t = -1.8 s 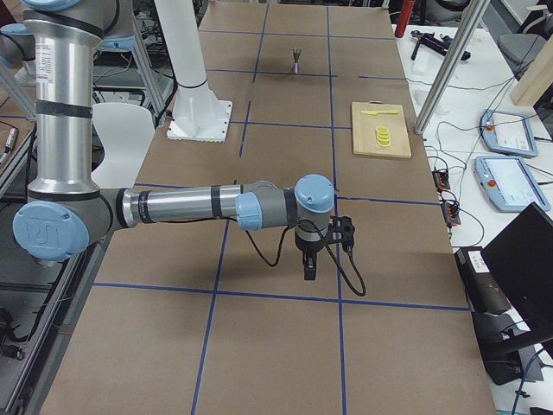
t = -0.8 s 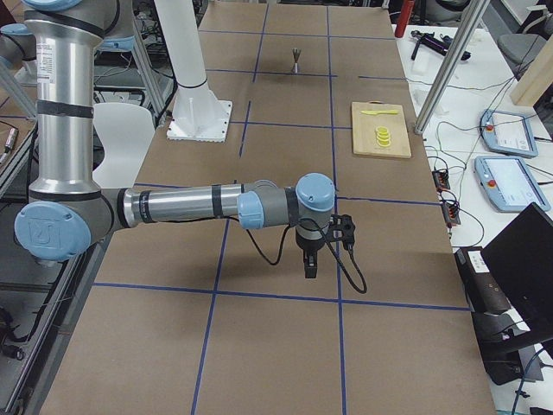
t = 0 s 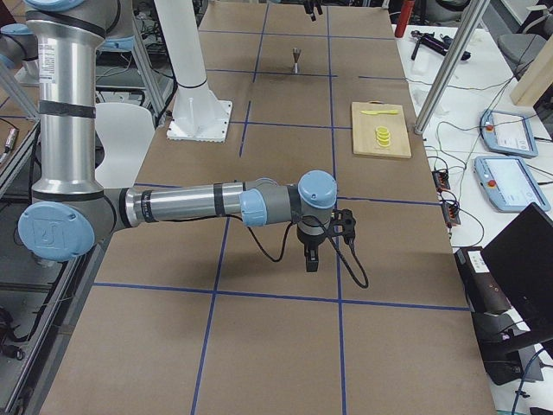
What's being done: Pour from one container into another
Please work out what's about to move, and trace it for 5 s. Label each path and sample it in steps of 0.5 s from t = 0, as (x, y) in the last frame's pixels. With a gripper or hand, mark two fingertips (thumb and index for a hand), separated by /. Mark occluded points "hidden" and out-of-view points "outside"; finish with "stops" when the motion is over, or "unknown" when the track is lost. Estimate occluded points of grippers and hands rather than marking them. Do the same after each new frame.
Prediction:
robot's left gripper: (320, 20)/(314, 25) (311, 33)/(306, 37) (305, 40)/(301, 47) (300, 43)/(298, 51) (297, 48)/(296, 56) (297, 51)/(296, 60) (297, 58)/(296, 67) (298, 61)/(297, 69) (298, 63)/(297, 69) stops

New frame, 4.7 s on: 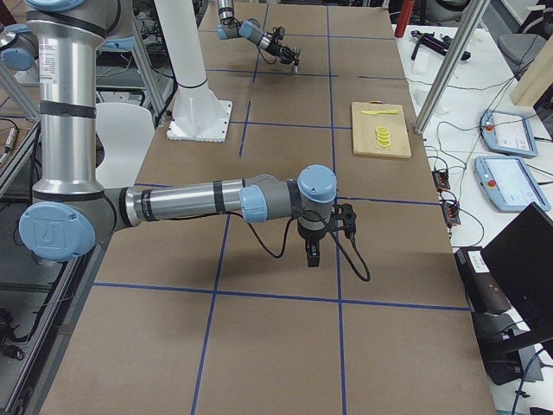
steel double-cone jigger: (296, 61) (296, 61) (296, 61) (297, 59) (298, 56) (298, 53) (299, 53) (300, 55) (301, 59) (300, 67) (300, 74)
robot's left gripper: (298, 66)/(297, 69) (297, 67)/(297, 69) (297, 65)/(297, 67) (298, 66)/(298, 67) (299, 65)/(299, 67) (300, 61)/(300, 63) (301, 58)/(301, 59) (304, 58)/(303, 60) (304, 62)/(302, 65) (302, 72)/(300, 75) (305, 80)/(302, 83)
robot's right gripper: (308, 235)/(311, 263) (309, 235)/(312, 263) (311, 231)/(315, 259) (314, 229)/(318, 256) (315, 227)/(319, 255) (315, 224)/(320, 252) (315, 221)/(320, 248) (312, 202)/(318, 228) (308, 179)/(313, 202) (299, 170)/(302, 192) (291, 166)/(290, 186)

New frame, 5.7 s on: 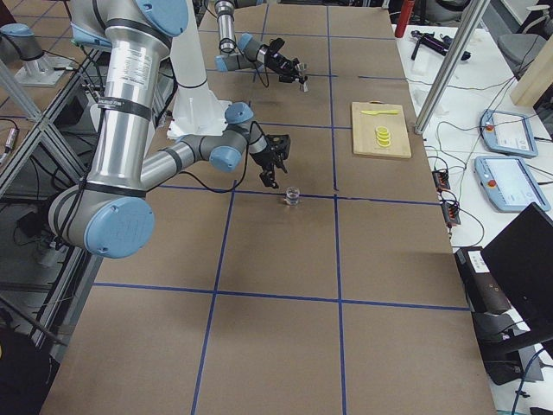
green-handled reacher tool: (26, 316) (43, 299) (56, 290) (62, 298) (68, 305) (81, 283) (91, 282) (92, 283) (90, 281) (87, 276) (83, 271)
hand on the left: outside outside (10, 252)/(8, 268) outside outside (90, 214)/(86, 222) (92, 227)/(87, 239) (91, 229)/(87, 241) (89, 227)/(85, 237) (87, 220)/(81, 229) (84, 214)/(76, 220)
robot's right gripper: (278, 169)/(275, 188) (276, 171)/(274, 189) (282, 176)/(281, 193) (287, 177)/(287, 192) (288, 181)/(287, 197) (287, 189)/(287, 205) (288, 189)/(288, 204) (291, 190)/(291, 205) (292, 192)/(292, 206) stops

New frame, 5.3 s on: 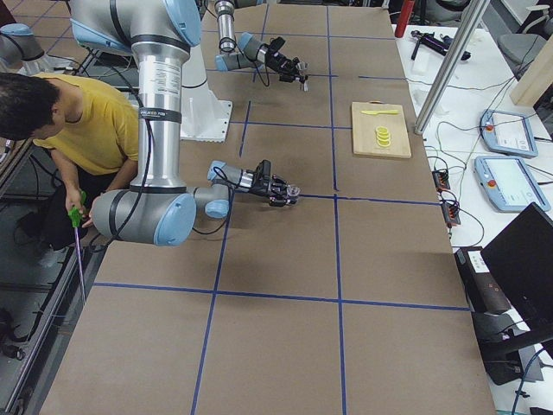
steel double-cone jigger: (303, 77) (303, 77) (302, 80) (298, 86) (295, 92) (294, 96) (293, 100) stops
small clear glass cup: (293, 194) (295, 169) (296, 146) (296, 127) (295, 111) (293, 99) (291, 88) (290, 82) (289, 79) stops
green-handled reacher tool: (81, 268) (55, 243) (38, 227) (40, 229) (37, 228) (27, 225) (16, 215) (10, 205) (10, 197) (12, 191) (20, 204)
hand on the left: (83, 210)/(73, 215) (60, 179)/(62, 183) (44, 159)/(54, 161) (44, 161)/(54, 163) (44, 162)/(54, 164) (43, 160)/(54, 162) (41, 157)/(52, 158) (41, 156)/(52, 159) (44, 155)/(54, 159) (48, 153)/(57, 160) (52, 155)/(61, 161)
robot's left gripper: (307, 81)/(305, 84) (307, 81)/(305, 84) (306, 83)/(304, 86) (303, 90)/(300, 93) (299, 98)/(295, 101) (297, 103)/(294, 105) (297, 106)/(293, 108) stops
robot's right gripper: (296, 194)/(296, 203) (297, 176)/(298, 185) (300, 144)/(302, 153) (301, 121)/(303, 129) (298, 112)/(300, 120) (294, 100)/(296, 107) (293, 91)/(295, 98) (292, 86)/(294, 92) (292, 82)/(294, 87) stops

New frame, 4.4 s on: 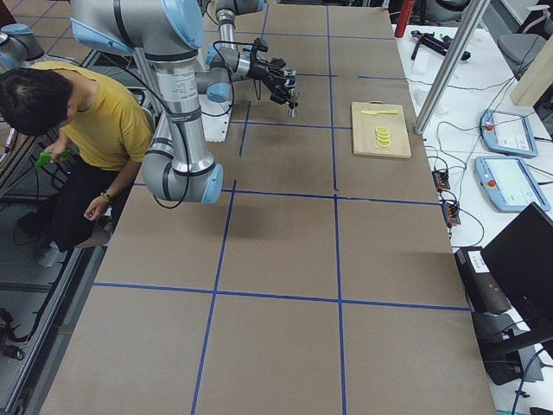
green-handled reacher tool: (11, 189) (19, 203) (28, 216) (36, 229) (59, 236) (84, 242) (104, 248) (102, 251) (99, 254) stops
hand on the left: (48, 153)/(57, 160) (51, 155)/(61, 161) (55, 156)/(64, 162) (59, 158)/(68, 163) (70, 175)/(74, 180) (82, 193)/(81, 199) (92, 208)/(86, 215) stops
hand on the right: (86, 214)/(89, 220) (87, 214)/(90, 220) (88, 214)/(91, 220) (89, 214)/(92, 220) (92, 214)/(95, 220) stops
robot's right gripper: (292, 80)/(294, 84) (292, 82)/(295, 86) (292, 85)/(296, 87) (293, 85)/(297, 86) (294, 86)/(298, 87) (295, 89)/(299, 89) (297, 90)/(301, 89) stops

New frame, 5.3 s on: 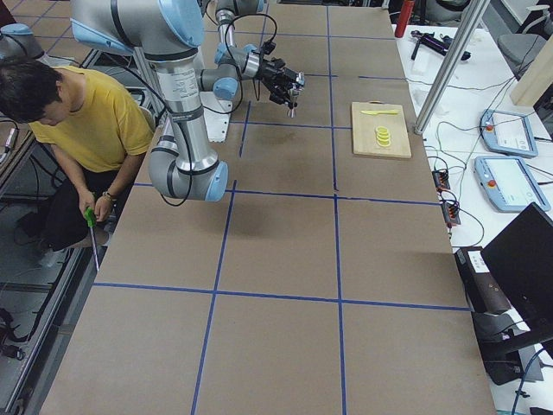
steel double-cone jigger: (293, 103) (293, 102) (293, 101) (295, 92) (297, 82) (298, 70) (298, 52) (297, 36) (295, 40) (293, 44) (292, 47)
small clear glass cup: (299, 80) (299, 78) (300, 77) (298, 94) (297, 112) (296, 125) stops
hand on the left: (92, 207)/(86, 215) (92, 208)/(86, 215) (90, 207)/(86, 214) (68, 184)/(67, 193) (46, 162)/(48, 172) (30, 146)/(36, 157) (33, 148)/(41, 159) (36, 150)/(46, 161) stops
robot's left gripper: (296, 109)/(293, 111) (296, 108)/(293, 110) (296, 107)/(293, 109) (297, 105)/(294, 107) (300, 95)/(297, 97) (302, 71)/(300, 73) (301, 49)/(299, 51) (300, 42)/(299, 45) (297, 47)/(296, 49) (295, 50)/(294, 52) (293, 54)/(292, 56)
robot's right gripper: (300, 88)/(304, 85) (299, 78)/(304, 80) (302, 81)/(305, 85) (301, 97)/(303, 104) (300, 117)/(301, 125) (299, 130)/(300, 137) stops

